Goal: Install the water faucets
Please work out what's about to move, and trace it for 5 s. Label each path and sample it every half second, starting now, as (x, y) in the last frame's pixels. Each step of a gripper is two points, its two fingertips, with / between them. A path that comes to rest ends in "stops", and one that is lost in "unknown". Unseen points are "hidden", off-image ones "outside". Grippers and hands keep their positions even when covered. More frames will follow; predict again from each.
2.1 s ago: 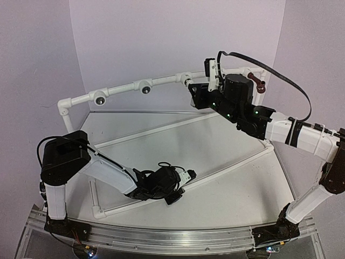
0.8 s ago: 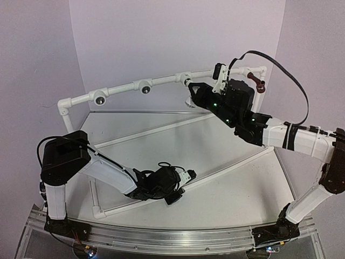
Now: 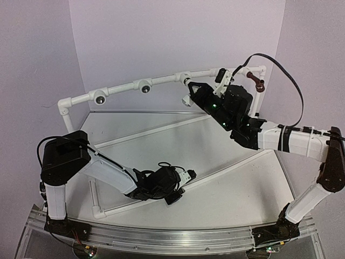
right gripper: (189, 83)/(193, 87) (189, 82)/(192, 88) (189, 82)/(191, 89) (190, 82)/(190, 89) (190, 81)/(190, 89) (191, 81)/(189, 89) (191, 81)/(189, 89) (194, 79)/(190, 93) (195, 78)/(189, 95) (197, 75)/(189, 96) (199, 74)/(191, 98)

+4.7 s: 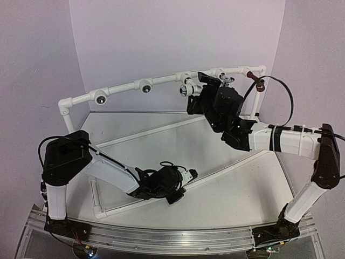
white plastic faucet: (191, 89) (193, 91) (195, 93) stops
right gripper: (198, 73)/(189, 97) (200, 75)/(193, 99) (202, 75)/(196, 100) (205, 76)/(199, 102) (208, 79)/(204, 104) (213, 81)/(215, 104) (218, 100)/(229, 98) (217, 128)/(229, 99) (207, 119)/(211, 94) (199, 117)/(199, 95) (196, 113)/(197, 92)

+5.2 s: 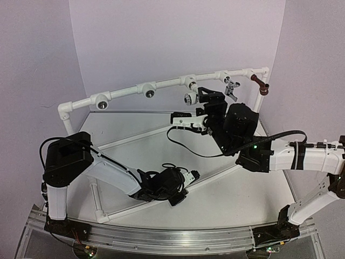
white plastic faucet: (196, 95) (196, 95) (196, 95) (195, 94) (195, 93) (194, 93) (195, 91) (196, 90) (198, 89) (201, 89) (202, 90)
right gripper: (196, 109)/(198, 88) (196, 105)/(198, 87) (194, 102)/(197, 87) (193, 98)/(195, 87) (193, 96)/(195, 87) (193, 95)/(196, 87) (193, 94)/(197, 86) (192, 93)/(199, 86) (192, 92)/(200, 87) (194, 90)/(201, 90) (194, 88)/(201, 92)

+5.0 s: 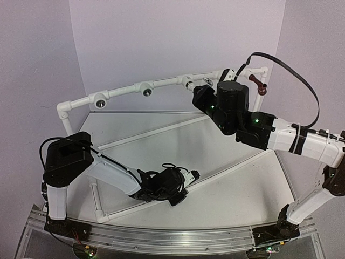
right gripper: (194, 88)/(201, 92) (194, 81)/(202, 96) (200, 99)/(213, 95) (207, 116)/(224, 95) (216, 124)/(222, 93) (208, 119)/(198, 98) (204, 111)/(194, 94) (201, 103)/(192, 92) (198, 96)/(191, 92) (197, 94)/(192, 90) (196, 89)/(197, 90)

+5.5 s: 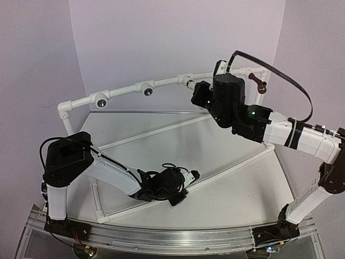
right gripper: (196, 84)/(201, 90) (197, 84)/(201, 91) (188, 84)/(203, 98) (200, 97)/(216, 98) (215, 117)/(227, 91) (214, 123)/(207, 97) (203, 113)/(195, 95) (200, 105)/(193, 93) (198, 98)/(195, 90) (197, 98)/(196, 89) (196, 96)/(198, 89)

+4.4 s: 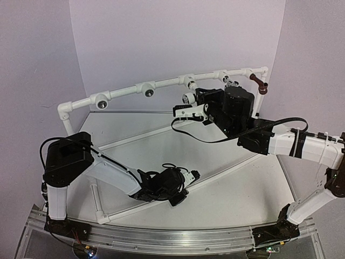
white plastic faucet: (195, 94) (196, 93) (199, 91) (201, 90) (205, 92) stops
right gripper: (197, 98)/(196, 89) (196, 96)/(198, 89) (195, 94)/(200, 89) (195, 91)/(203, 90) (199, 90)/(206, 95) (206, 86)/(209, 99) (214, 80)/(223, 100) (227, 100)/(245, 92) (231, 125)/(235, 95) (228, 137)/(218, 98) (211, 118)/(206, 97)

